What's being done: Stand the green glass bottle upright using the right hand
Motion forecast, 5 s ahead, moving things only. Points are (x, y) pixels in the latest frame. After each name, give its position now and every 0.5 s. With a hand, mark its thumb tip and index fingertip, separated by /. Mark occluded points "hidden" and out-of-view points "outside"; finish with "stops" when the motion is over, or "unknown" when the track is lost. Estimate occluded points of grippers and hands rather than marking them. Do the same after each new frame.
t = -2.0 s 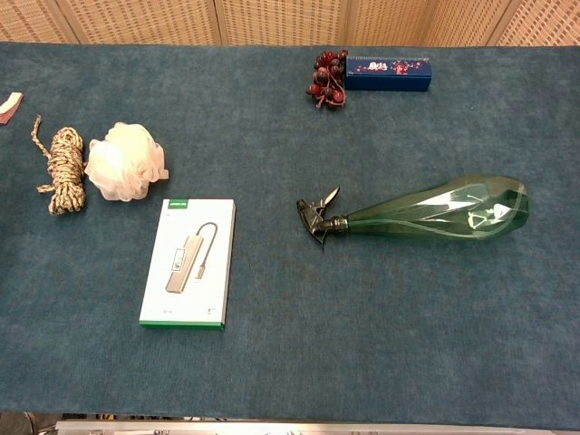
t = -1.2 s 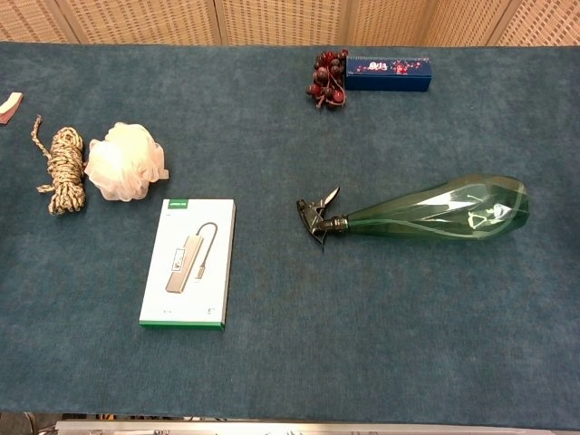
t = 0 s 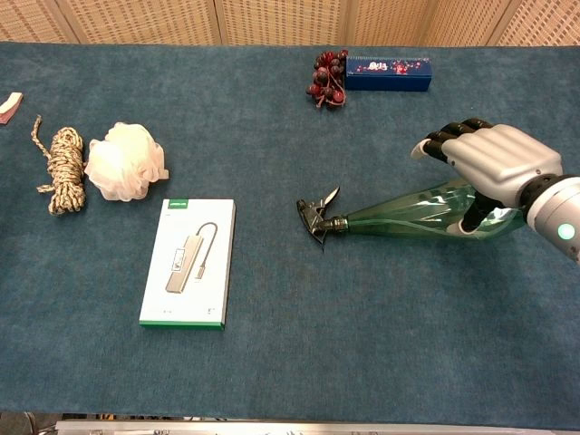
green spray bottle: (432, 212) (432, 212) (432, 212) (431, 214) (427, 208) (422, 186) (415, 160) (415, 131) (434, 119) (453, 123) (460, 127)
right robot hand: (449, 229)/(413, 155) (438, 235)/(402, 167) (431, 242)/(395, 176) (425, 246)/(391, 183) (421, 238)/(393, 179) (415, 218)/(396, 159) (408, 196)/(398, 130) (406, 175)/(413, 98) (421, 165)/(445, 88) (438, 162)/(470, 91) (444, 165)/(479, 96)

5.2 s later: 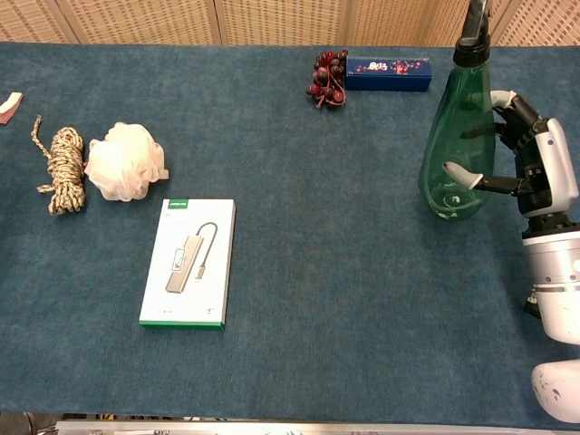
green spray bottle: (461, 129) (456, 132) (452, 137) (456, 143) (470, 148) (488, 151) (503, 152) (511, 151) (517, 148) stops
right robot hand: (446, 166)/(481, 98) (442, 167)/(476, 101) (438, 172)/(468, 107) (440, 179)/(471, 113) (452, 184)/(488, 115) (465, 186)/(503, 115) (475, 185)/(504, 114) (483, 182)/(508, 112) (489, 182)/(519, 108) (491, 187)/(538, 109) (497, 189)/(554, 106)

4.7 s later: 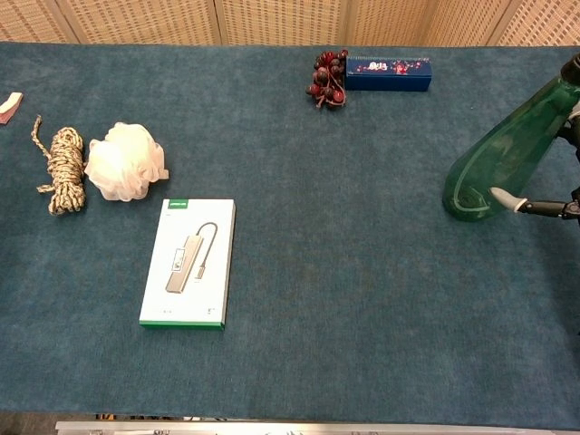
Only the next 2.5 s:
right robot hand: (492, 189)/(548, 111) (500, 188)/(558, 102) (549, 173)/(578, 91) outside outside outside

